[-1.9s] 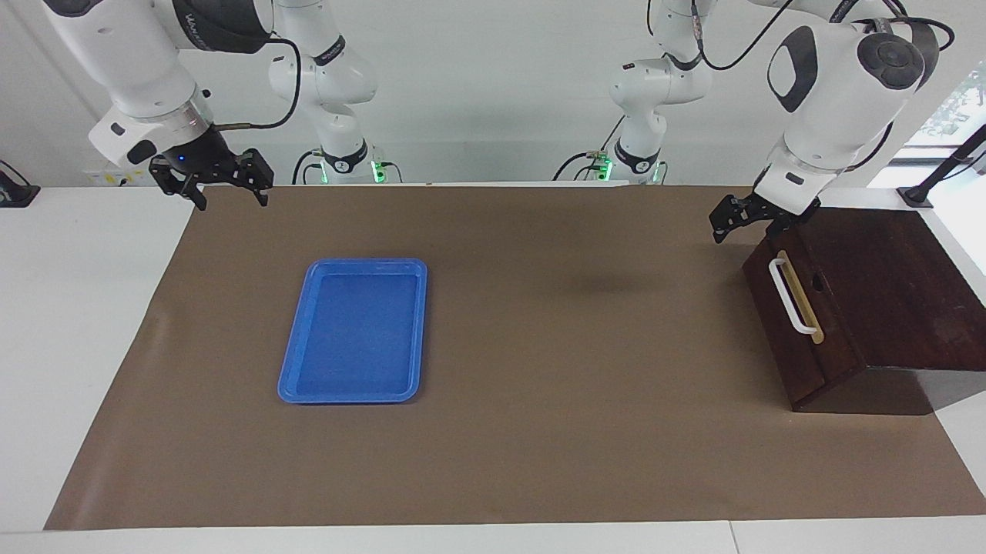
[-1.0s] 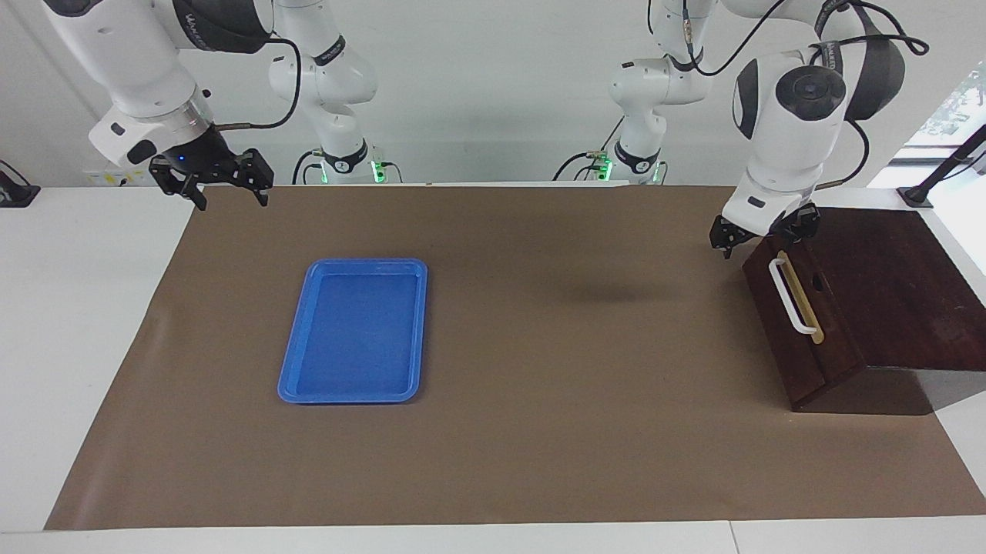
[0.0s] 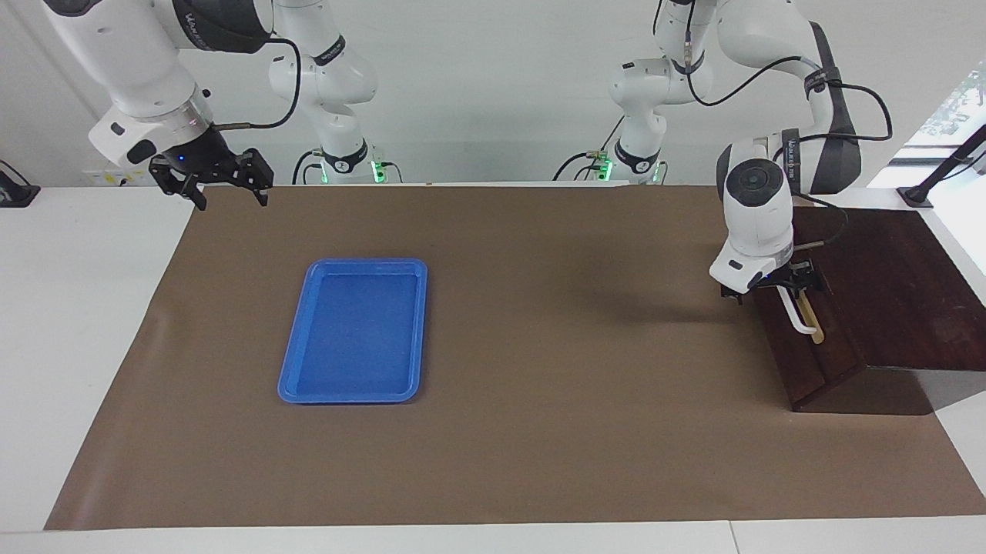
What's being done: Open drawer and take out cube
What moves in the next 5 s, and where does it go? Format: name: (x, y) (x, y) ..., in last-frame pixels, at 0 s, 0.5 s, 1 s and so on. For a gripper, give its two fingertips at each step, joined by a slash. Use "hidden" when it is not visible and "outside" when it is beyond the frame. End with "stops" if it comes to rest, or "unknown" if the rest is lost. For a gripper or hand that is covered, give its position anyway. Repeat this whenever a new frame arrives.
wooden drawer with white handle: (855, 306) (855, 306) (852, 306) (842, 306) (818, 308) (791, 308) (776, 309) stops
yellow cube: hidden hidden hidden hidden (816, 288) (791, 289) (773, 289) stops
robot's left gripper: (743, 301)/(795, 295) (742, 309)/(793, 303) (740, 312)/(790, 307) (734, 314)/(784, 310) (705, 315)/(754, 313) (680, 315)/(728, 315) (663, 315)/(711, 317) (662, 315)/(709, 316) (667, 301)/(718, 302) (712, 284)/(759, 270) (741, 285)/(776, 261)

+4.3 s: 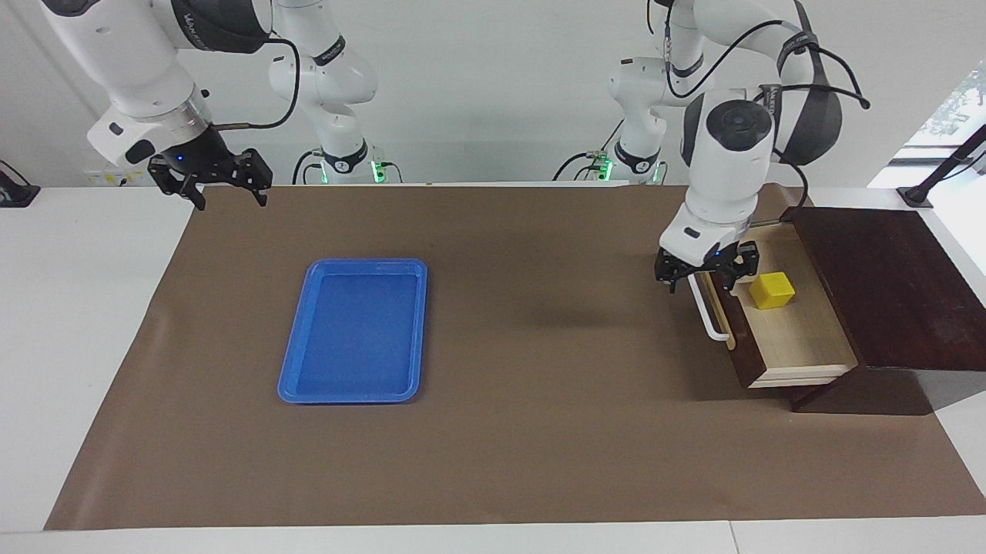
robot's left gripper: (675, 290)/(728, 287) (741, 285)/(776, 261) (741, 285)/(776, 261) (748, 287)/(778, 259) stops

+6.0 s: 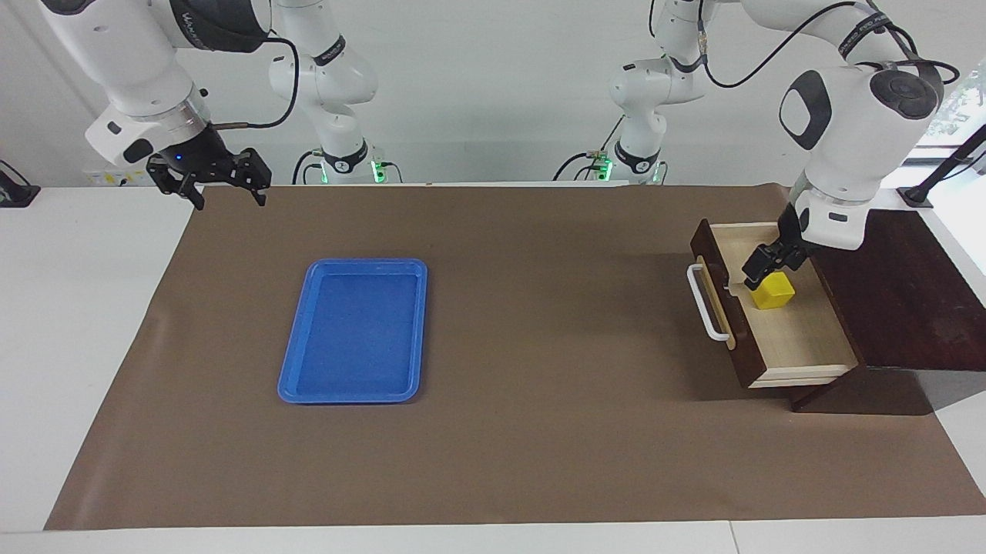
yellow cube: (772, 289) (772, 289) (772, 289) (772, 289) (772, 289) (772, 289) (770, 288) (781, 281) (758, 273) (681, 272) (623, 276)
robot's left gripper: (753, 286)/(791, 267) (757, 290)/(785, 263) (778, 298)/(780, 260) (800, 299)/(787, 259) (801, 306)/(780, 267) (797, 304)/(776, 266) (786, 298)/(774, 275) (792, 296)/(781, 273) (799, 276)/(788, 252) (689, 284)/(684, 259) (636, 289)/(629, 264)
robot's right gripper: (203, 205)/(260, 201) (203, 205)/(260, 201) (203, 205)/(260, 201) (203, 205)/(260, 201) (203, 205)/(260, 201) (203, 205)/(260, 201) (203, 205)/(260, 201) (203, 205)/(260, 201) (206, 204)/(263, 202) (266, 197)/(307, 210) (342, 216)/(362, 245)

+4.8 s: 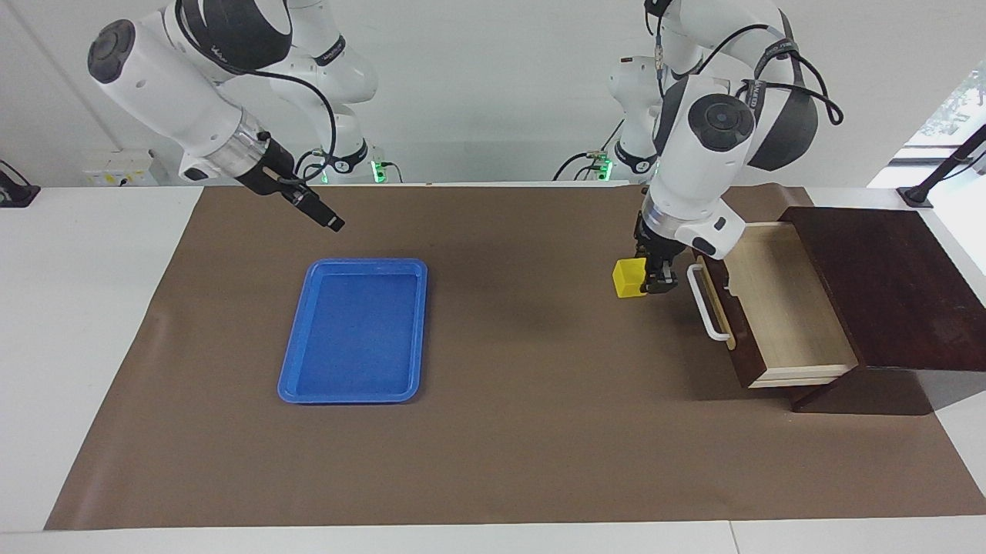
yellow cube: (632, 277) (613, 276) (605, 278) (598, 279) (590, 279) stops
robot's left gripper: (646, 290)/(639, 265) (629, 290)/(622, 265) (622, 291)/(614, 267) (616, 290)/(608, 266) (604, 290)/(596, 266) stops
robot's right gripper: (315, 203)/(341, 227) (398, 245)/(408, 281) (464, 261)/(469, 301) (522, 287)/(528, 329) (569, 276)/(578, 316) (574, 272)/(583, 312) (579, 271)/(589, 311) (579, 272)/(589, 312) (581, 272)/(589, 312) (586, 281)/(591, 306) (586, 282)/(591, 307)

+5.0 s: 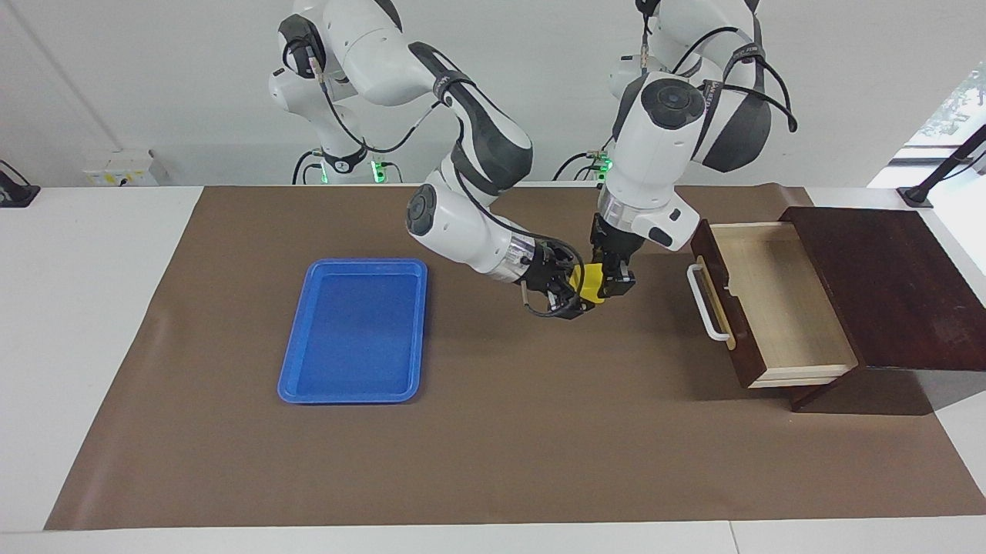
wooden drawer with white handle: (775, 309) (775, 309) (775, 309) (775, 309) (789, 303) (816, 304) (843, 305) (851, 306) stops
yellow cube: (587, 282) (588, 285) (544, 314) (420, 343) (387, 323) (376, 318) (367, 312) (361, 312) stops
robot's left gripper: (605, 296)/(597, 272) (617, 303)/(603, 263) (636, 311)/(623, 269) (700, 320)/(687, 280) (743, 318)/(731, 278) (785, 316)/(770, 276) (802, 312)/(786, 273) (812, 310)/(796, 271) (812, 310)/(796, 270) (813, 310)/(799, 271) (789, 287)/(795, 251)
robot's right gripper: (586, 282)/(591, 307) (585, 284)/(590, 310) (542, 313)/(542, 341) (427, 337)/(424, 367) (394, 319)/(394, 344) (374, 315)/(373, 337) (372, 312)/(372, 333) (364, 313)/(363, 333) (364, 313)/(362, 334) (366, 310)/(363, 335) (365, 304)/(361, 338)

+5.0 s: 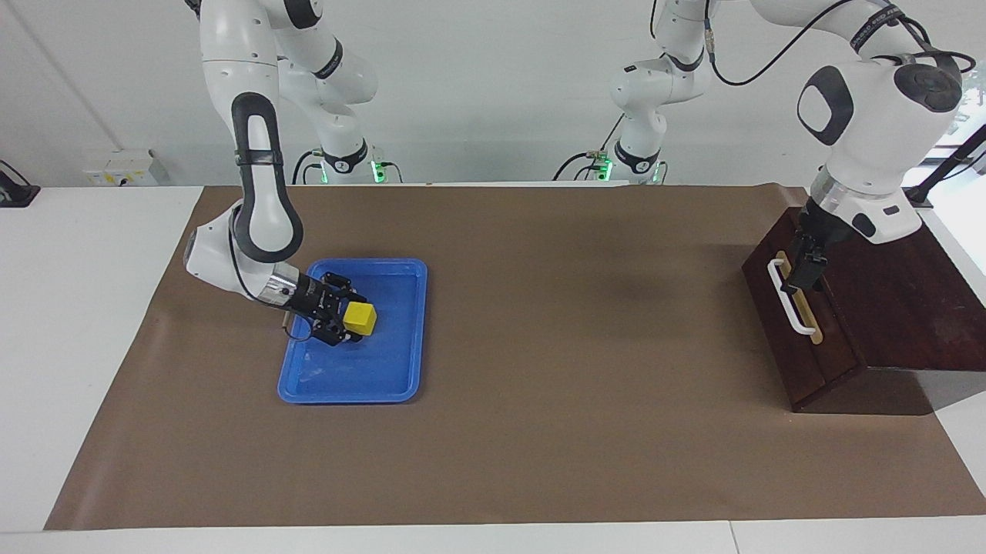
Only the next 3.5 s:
robot's left gripper: (789, 289)/(794, 253) (763, 264)/(797, 241) (743, 261)/(784, 244) (724, 240)/(772, 236) (712, 235)/(761, 235) (711, 234)/(761, 234) (713, 233)/(763, 233) (720, 229)/(771, 228)
robot's right gripper: (365, 304)/(361, 338) (375, 291)/(372, 329) (327, 241)/(343, 272) (266, 223)/(308, 232) (216, 219)/(275, 212) stops

